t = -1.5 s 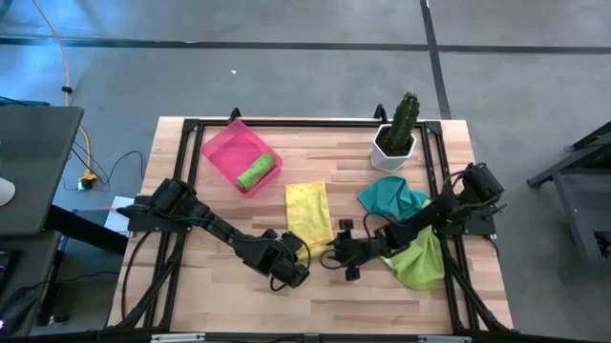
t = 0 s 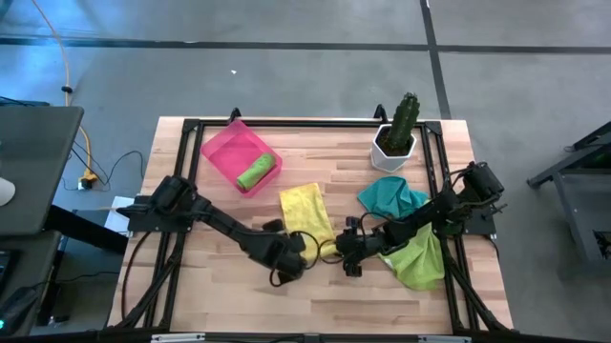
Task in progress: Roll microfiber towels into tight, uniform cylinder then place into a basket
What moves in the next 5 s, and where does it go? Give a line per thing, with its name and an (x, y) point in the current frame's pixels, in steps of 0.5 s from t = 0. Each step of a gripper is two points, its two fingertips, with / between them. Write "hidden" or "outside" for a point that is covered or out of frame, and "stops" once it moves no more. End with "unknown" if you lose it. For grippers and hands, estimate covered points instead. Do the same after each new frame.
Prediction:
yellow microfiber towel: (307, 222) (307, 222) (307, 222) (307, 222) (308, 225) (311, 235) (310, 236) (306, 236) (302, 235) (305, 227) (306, 224)
robot's left gripper: (289, 244)/(291, 252) (298, 265)/(299, 274) (300, 257)/(301, 268) (300, 254)/(301, 266) (300, 261)/(302, 267) (298, 273)/(298, 273) (294, 274)/(294, 275) (294, 277)/(294, 277) (293, 275)/(294, 275) (290, 260)/(290, 260) (281, 245)/(283, 252)
robot's right gripper: (336, 255)/(336, 245) (335, 255)/(336, 245) (335, 255)/(336, 245) (335, 255)/(336, 245) (334, 257)/(334, 247) (336, 264)/(336, 263) (335, 268)/(335, 267) (334, 261)/(334, 261) (332, 255)/(332, 255) stops

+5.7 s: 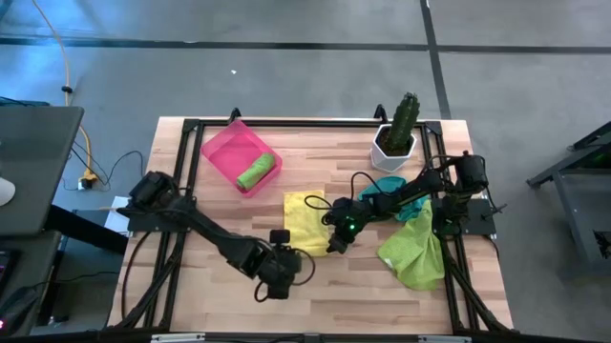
robot's left gripper: (296, 259)/(296, 268) (294, 249)/(294, 258) (292, 242)/(292, 251) (289, 248)/(290, 256) (287, 258)/(288, 263) stops

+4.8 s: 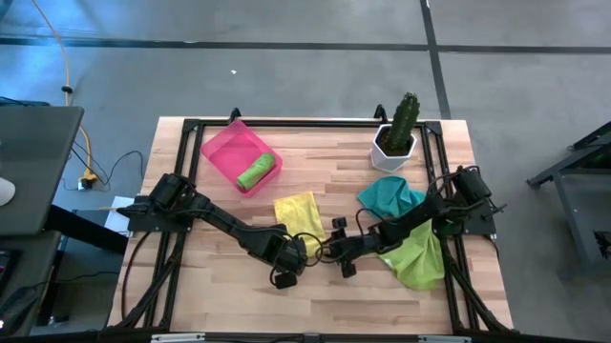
yellow microfiber towel: (301, 227) (301, 229) (302, 232) (300, 236) (295, 240) stops
robot's left gripper: (288, 257)/(289, 262) (289, 258)/(289, 263) (287, 261)/(288, 265) (293, 268)/(293, 273) (289, 261)/(289, 267) (300, 263)/(301, 269) (302, 260)/(303, 265) (294, 273)/(295, 278) (294, 272)/(295, 278) (292, 257)/(295, 268) (303, 275)/(305, 285)

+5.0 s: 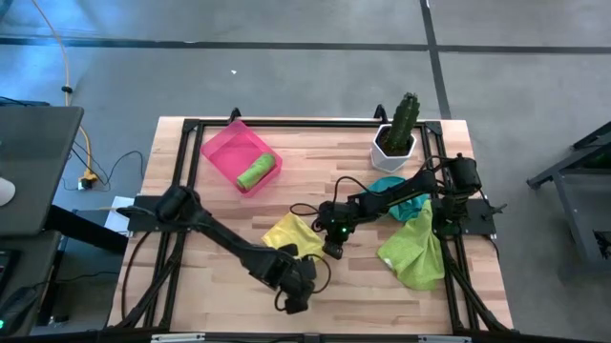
robot's left gripper: (303, 275)/(305, 285) (298, 265)/(300, 275) (292, 269)/(295, 282) (292, 271)/(294, 283) (292, 271)/(294, 283) (292, 271)/(294, 283) (291, 271)/(292, 283) (281, 272)/(282, 284) (268, 253)/(273, 264) (281, 262)/(286, 273) (289, 270)/(293, 282)
robot's right gripper: (324, 249)/(324, 249) (323, 249)/(323, 249) (323, 250)/(323, 247) (329, 257)/(327, 253) (324, 262)/(319, 253) (319, 256)/(314, 246) (317, 246)/(316, 241) (320, 251)/(320, 251) (320, 246)/(320, 246) (322, 249)/(322, 249) (322, 254)/(322, 254)

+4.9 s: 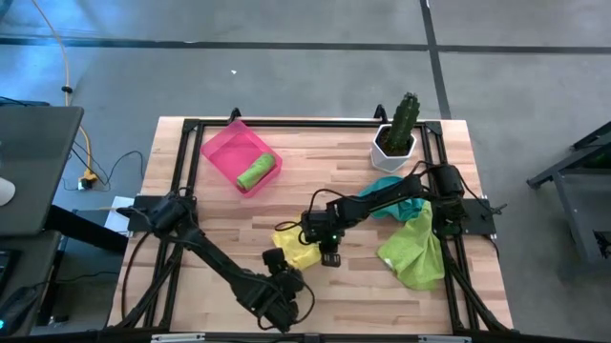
yellow microfiber towel: (297, 247) (297, 247) (298, 243) (296, 242) (295, 242) (295, 244) (296, 242) (298, 243) (304, 252) (308, 261) (309, 260)
robot's left gripper: (293, 268)/(296, 280) (267, 273)/(273, 285) (294, 261)/(298, 274) (304, 257)/(307, 269) (293, 252)/(297, 262) (293, 261)/(297, 270) (291, 263)/(291, 264) (289, 265)/(289, 265) (287, 275)/(287, 276) (287, 281)/(287, 281) (292, 275)/(292, 275)
robot's right gripper: (322, 254)/(322, 254) (321, 254)/(321, 254) (321, 253)/(321, 253) (320, 249)/(320, 249) (319, 249)/(319, 249) (316, 249)/(316, 246) (317, 247)/(317, 243) (323, 241)/(320, 234) (344, 251)/(339, 245) (351, 245)/(348, 238) (347, 264)/(344, 257)

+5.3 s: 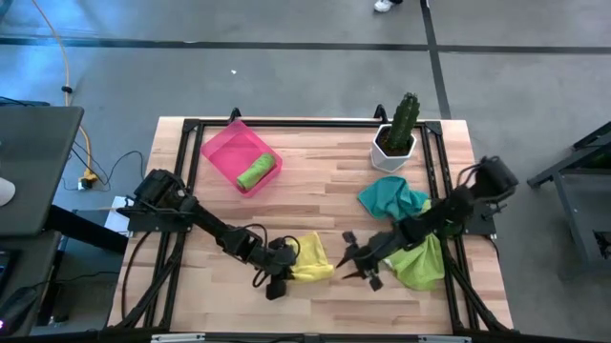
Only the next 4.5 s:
robot's right gripper: (341, 279)/(336, 270) (335, 294)/(329, 285) (328, 276)/(324, 267) (326, 270)/(322, 260) (326, 268)/(321, 255) (326, 267)/(322, 256) (322, 268)/(317, 257) (323, 261)/(323, 258) (327, 271)/(327, 271) (327, 270)/(327, 269)

